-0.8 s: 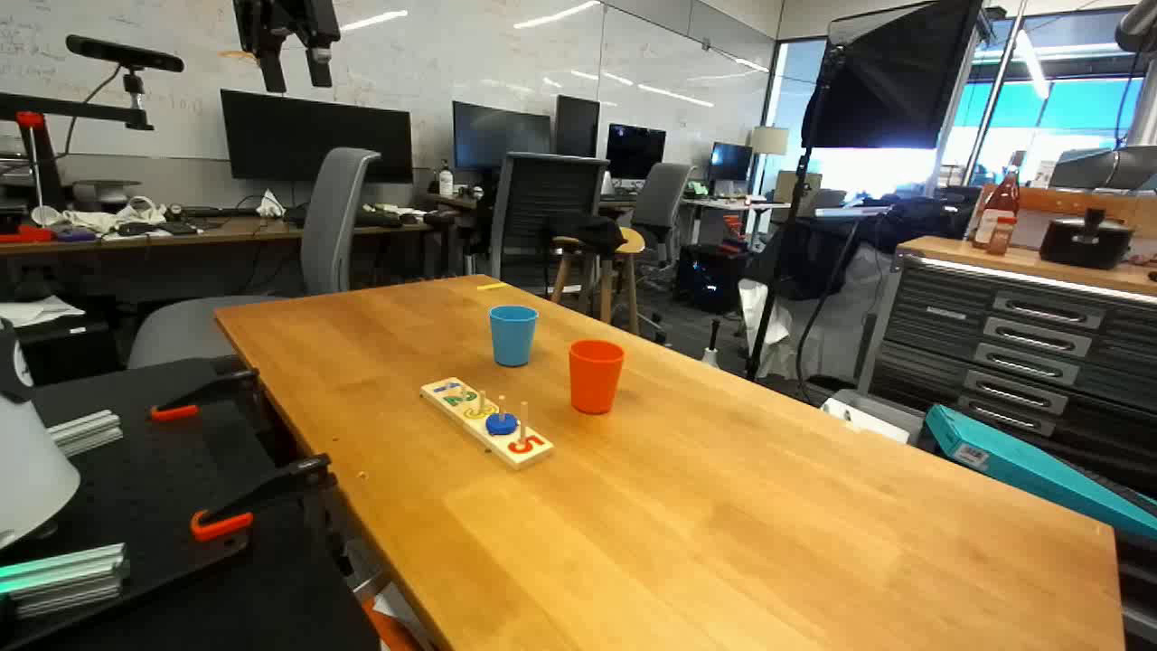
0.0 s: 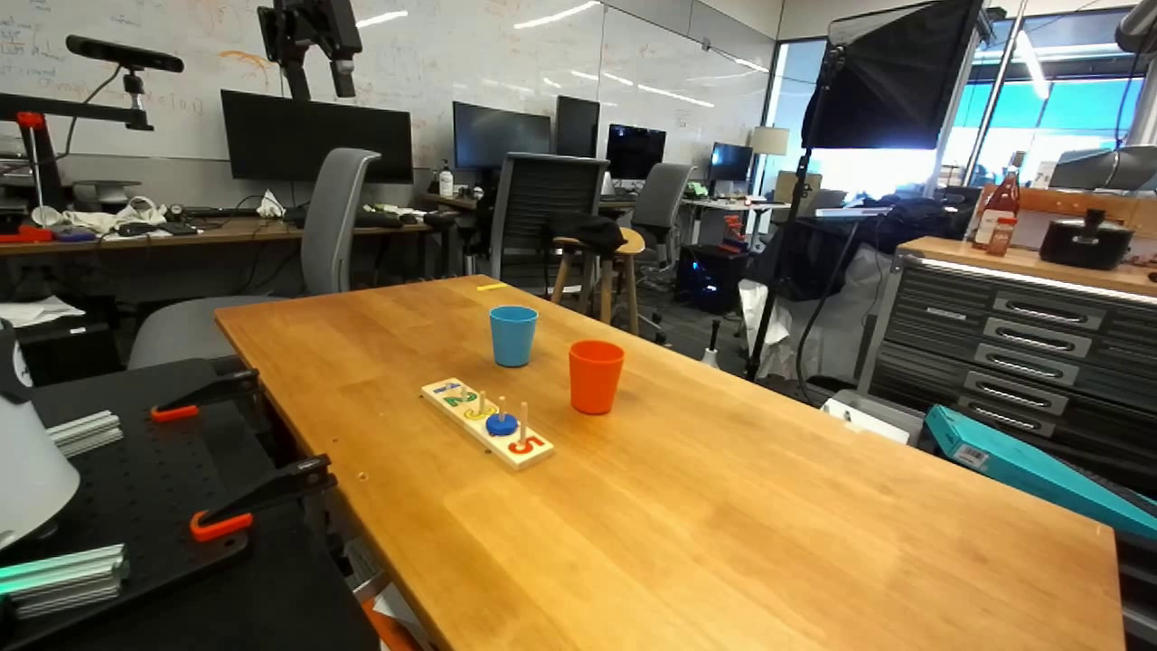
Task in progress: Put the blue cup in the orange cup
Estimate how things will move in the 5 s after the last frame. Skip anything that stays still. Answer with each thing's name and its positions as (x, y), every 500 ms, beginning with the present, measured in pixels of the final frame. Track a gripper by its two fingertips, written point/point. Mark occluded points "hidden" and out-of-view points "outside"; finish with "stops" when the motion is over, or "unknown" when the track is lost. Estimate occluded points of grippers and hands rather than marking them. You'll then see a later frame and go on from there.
blue cup: (513, 335) (513, 335) (513, 335) (513, 335) (513, 335) (513, 335) (513, 335) (502, 336) (501, 334) (513, 319) (539, 291)
gripper: (349, 96)/(307, 100) (437, 171)/(401, 170) (471, 233)/(440, 229) (494, 260)/(467, 256) (513, 275)/(487, 271) (513, 299)/(488, 294) (503, 318)/(478, 312) (493, 328)/(475, 323) (487, 327)/(482, 326) (506, 312)/(505, 311) (526, 295)/(524, 295)

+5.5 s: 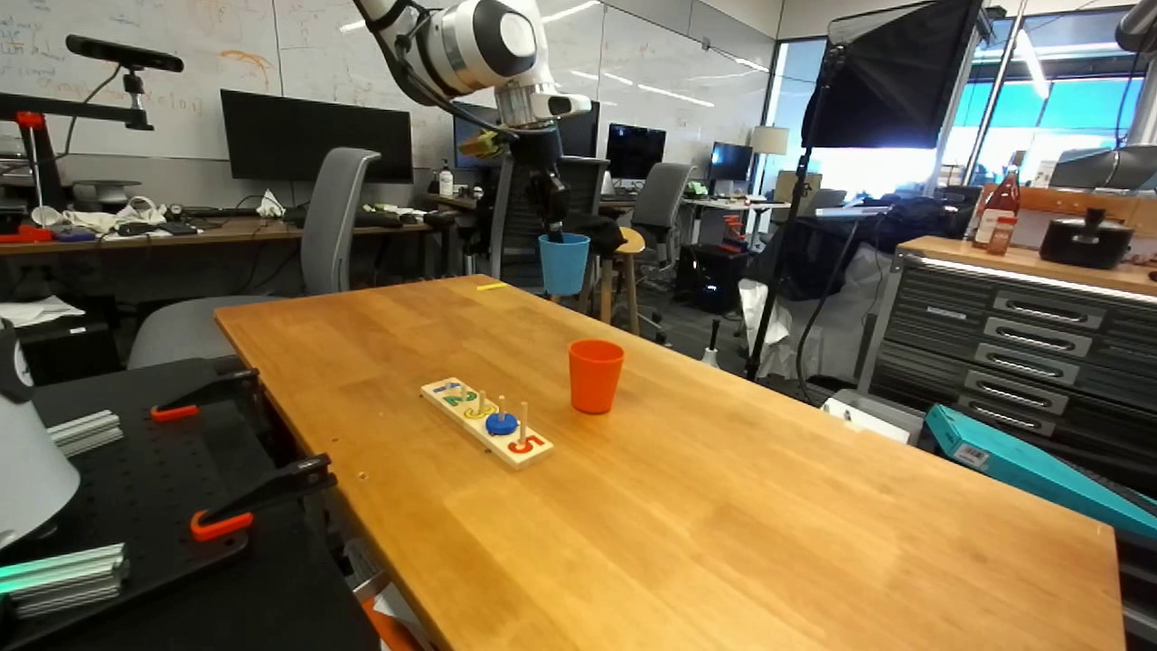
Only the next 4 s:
blue cup: (564, 264) (611, 256) (614, 264) (619, 278) (603, 304) (595, 354) stops
gripper: (558, 245)/(556, 245) (608, 237)/(607, 236) (609, 244)/(607, 244) (613, 257)/(611, 257) (596, 284)/(595, 284) (592, 294)/(584, 292) (599, 271)/(577, 267) (567, 248)/(544, 239) (588, 235)/(561, 227)

